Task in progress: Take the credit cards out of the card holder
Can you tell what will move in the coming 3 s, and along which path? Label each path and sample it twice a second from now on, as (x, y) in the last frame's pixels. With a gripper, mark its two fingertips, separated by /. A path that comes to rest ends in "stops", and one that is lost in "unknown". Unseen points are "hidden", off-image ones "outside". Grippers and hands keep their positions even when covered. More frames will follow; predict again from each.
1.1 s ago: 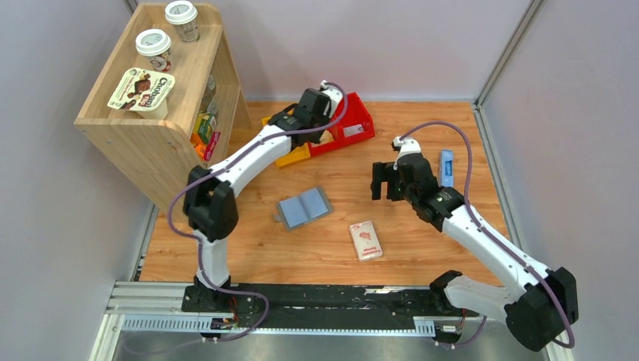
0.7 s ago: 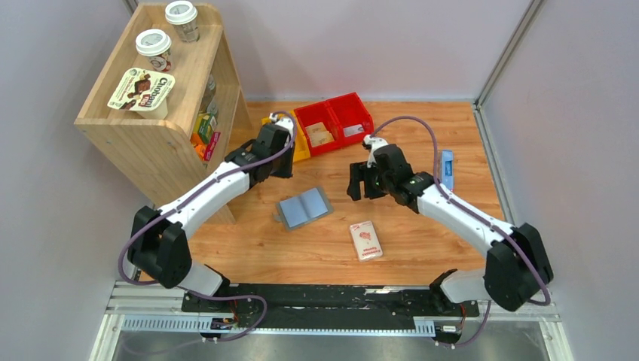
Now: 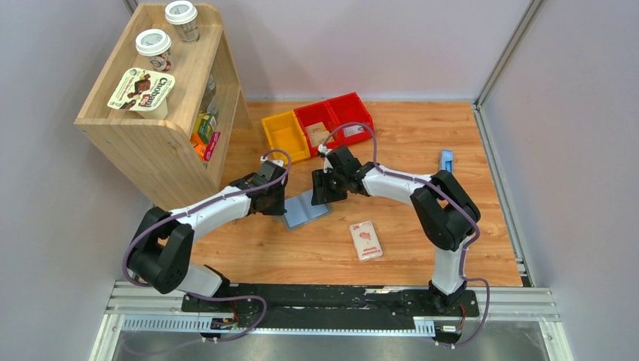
robot's left gripper: (279, 211)/(282, 211) (282, 217)/(284, 217) (285, 218)/(286, 218) (279, 216)/(281, 215) (265, 197)/(279, 197) (231, 170)/(253, 174) (189, 169)/(213, 169)
robot's right gripper: (313, 203)/(324, 201) (307, 207)/(313, 205) (295, 210)/(302, 208) (299, 208)/(307, 206) (336, 177)/(355, 177) (396, 142)/(429, 148) (431, 147)/(467, 158)

